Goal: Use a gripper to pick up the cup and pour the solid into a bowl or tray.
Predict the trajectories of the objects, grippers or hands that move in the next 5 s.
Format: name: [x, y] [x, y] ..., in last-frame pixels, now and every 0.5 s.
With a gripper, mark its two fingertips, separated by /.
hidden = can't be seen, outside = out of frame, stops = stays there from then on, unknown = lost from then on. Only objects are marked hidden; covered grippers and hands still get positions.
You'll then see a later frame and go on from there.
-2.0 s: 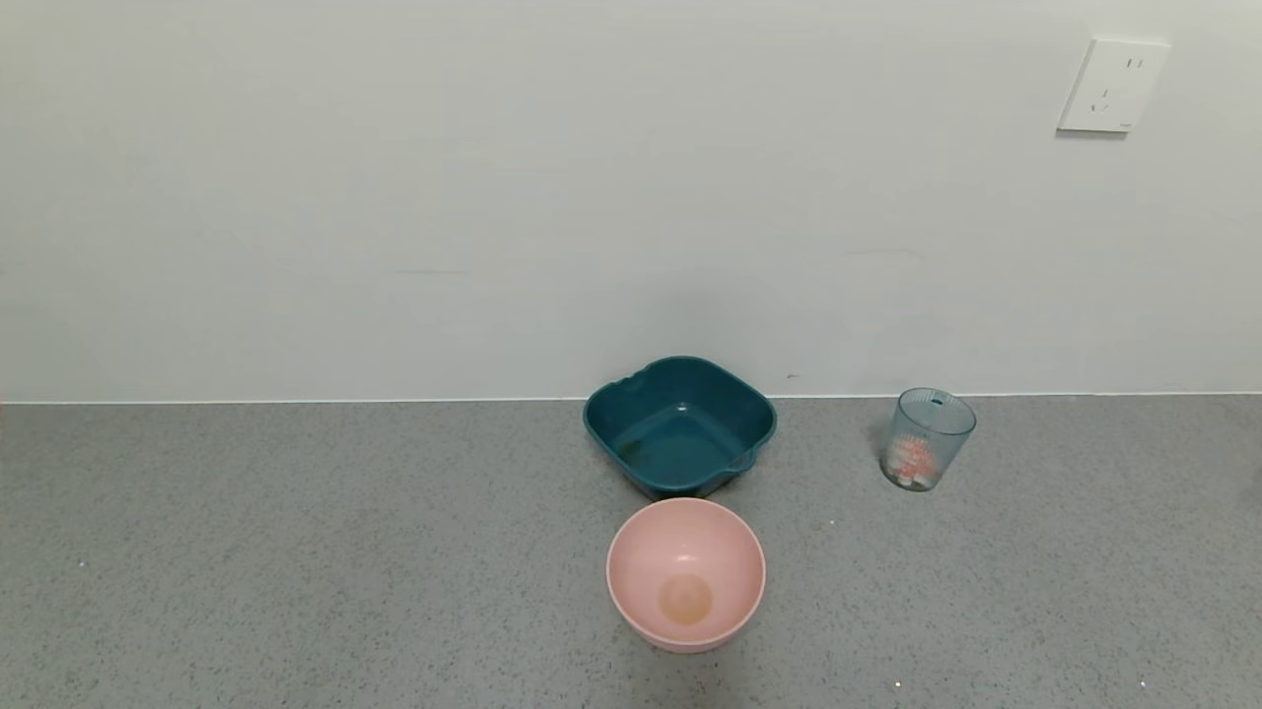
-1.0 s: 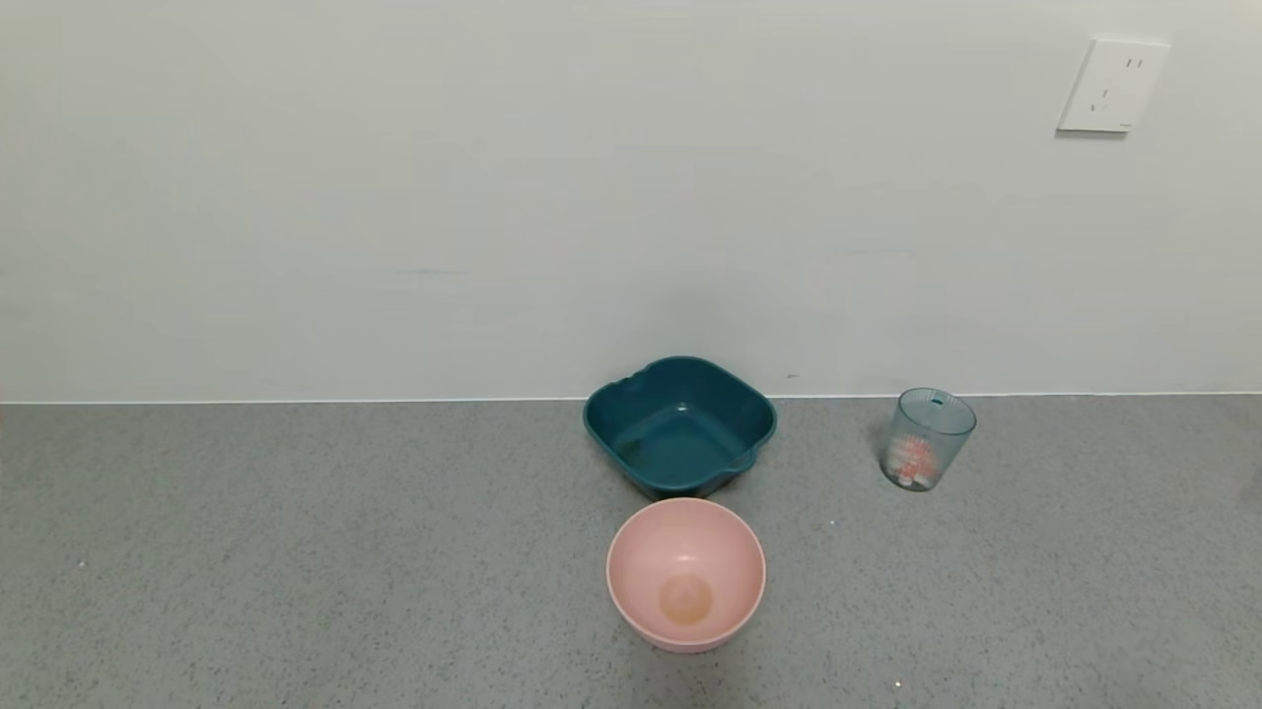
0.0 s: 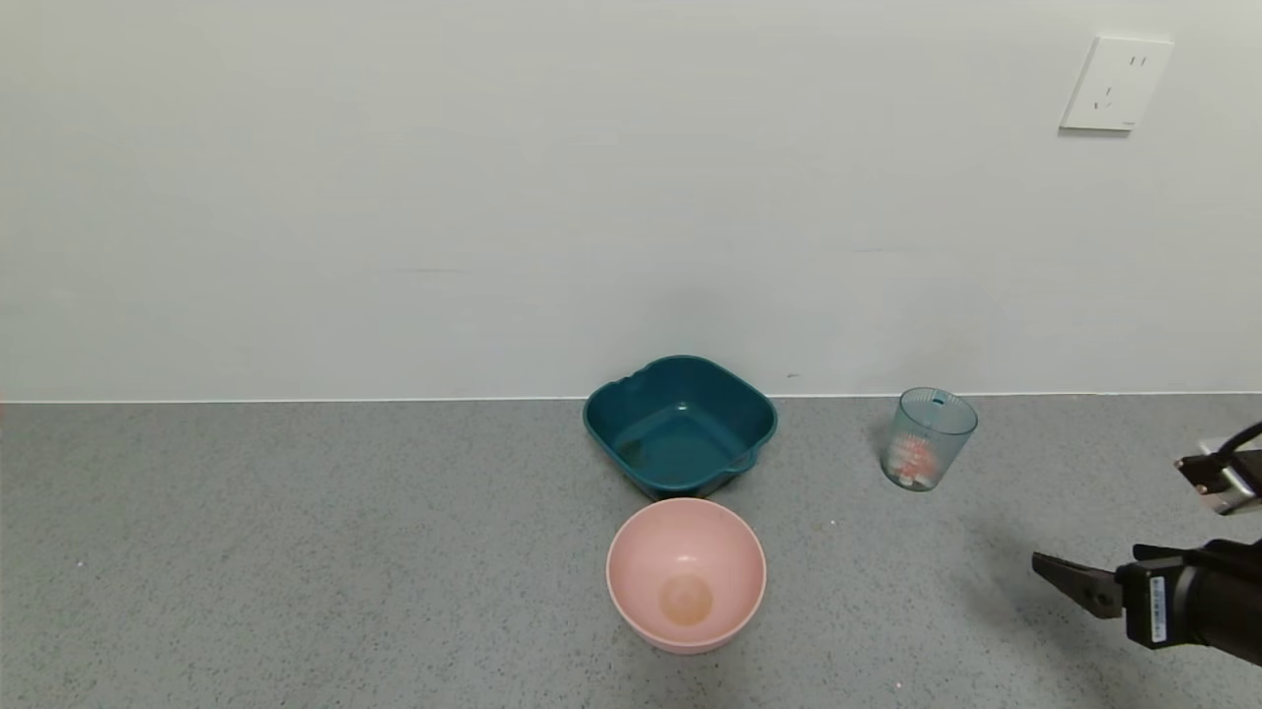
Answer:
clear blue cup: [925, 439] [925, 439] [925, 439] [925, 439] [925, 439] [925, 439] [925, 439] [931, 438] [937, 428] [943, 411] [935, 370]
orange and white pellets: [911, 461] [911, 461] [911, 461] [911, 461] [911, 461] [911, 461] [911, 461] [916, 461] [922, 452] [927, 437] [919, 397]
robot's right gripper: [1039, 559]/[1136, 549] [972, 524]/[1056, 516] [949, 497]/[1027, 488] [931, 466]/[1006, 459] [909, 452]/[981, 444] [899, 449]/[967, 442] [895, 440]/[963, 433] [904, 442]/[957, 436] [910, 437]/[965, 433] [912, 418]/[968, 414] [902, 372]/[962, 366]

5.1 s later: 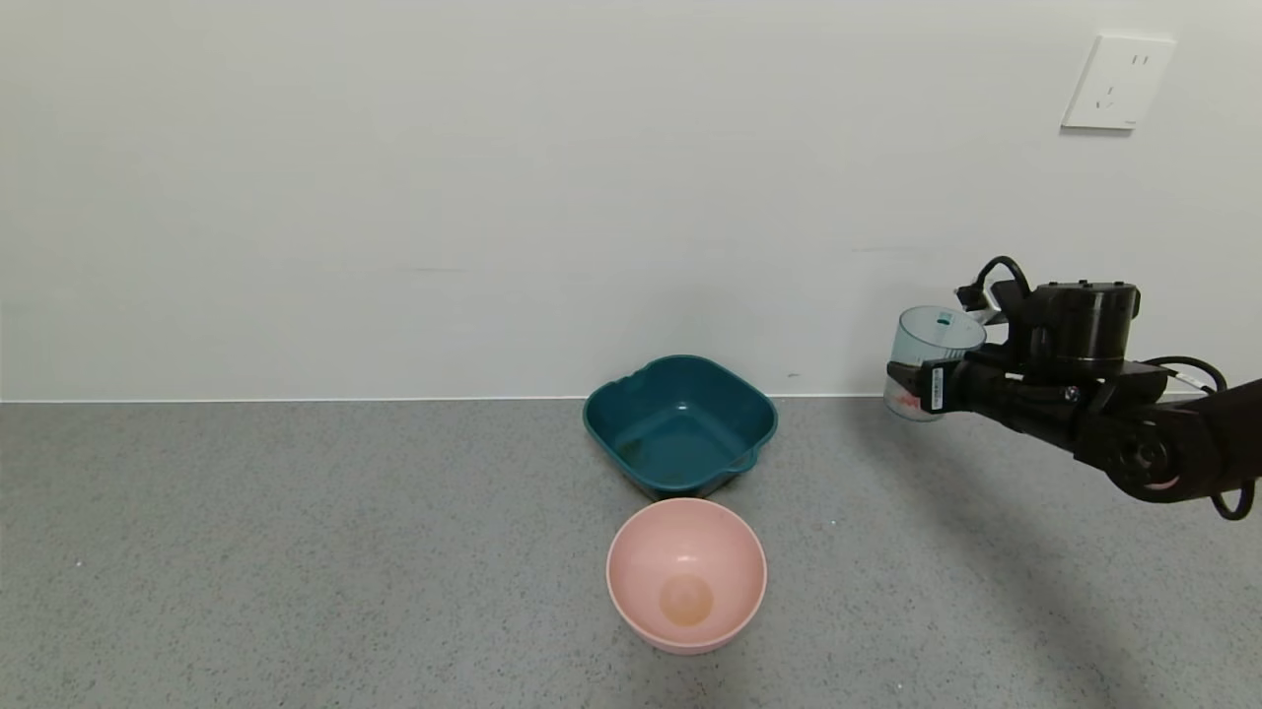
clear blue cup: [933, 362] [899, 305] [848, 274] [805, 274] [767, 267] [747, 270] [739, 280] [749, 311] [749, 315] [739, 306] [733, 302]
orange and white pellets: [917, 390] [886, 335] [840, 307] hidden hidden hidden hidden [743, 341] [717, 391] [684, 452] [682, 455]
robot's right gripper: [898, 365]/[957, 358] [862, 307]/[927, 295] [811, 285]/[877, 264] [780, 298]/[836, 257] [765, 287]/[804, 233] [753, 283]/[768, 223] [749, 302]/[745, 244] [762, 331]/[740, 280] [768, 335]/[734, 291] [761, 321]/[718, 284] [755, 318]/[709, 284]

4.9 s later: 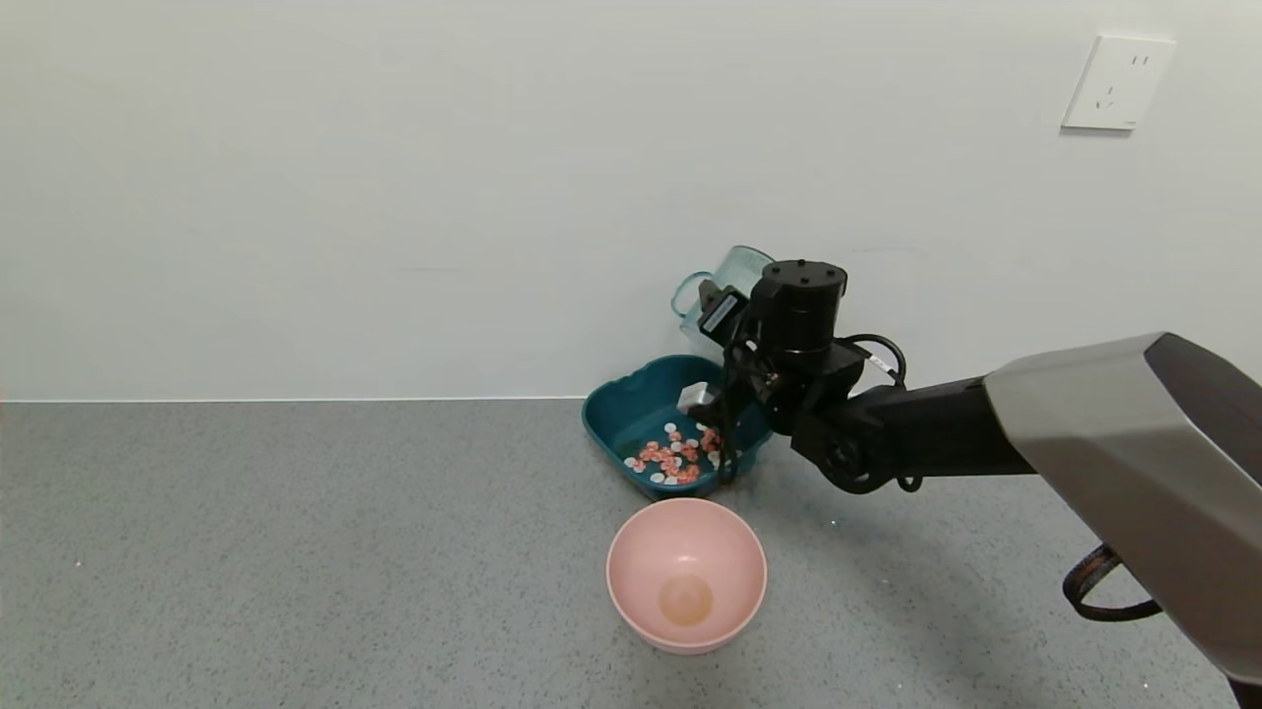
clear blue cup: [732, 303] [735, 298] [759, 295] [834, 297] [974, 317] [1005, 339] [1007, 343] [976, 362] [946, 404] [930, 434] [925, 447]
robot's right gripper: [755, 318]/[709, 284] [757, 316]/[714, 278] [778, 316]/[753, 260] [841, 324]/[845, 255] [959, 351]/[1006, 286] [982, 371]/[1060, 333] [964, 352]/[1041, 342] [938, 354]/[1007, 348] [907, 412]/[970, 404] [897, 441]/[957, 432] [894, 451]/[952, 442]

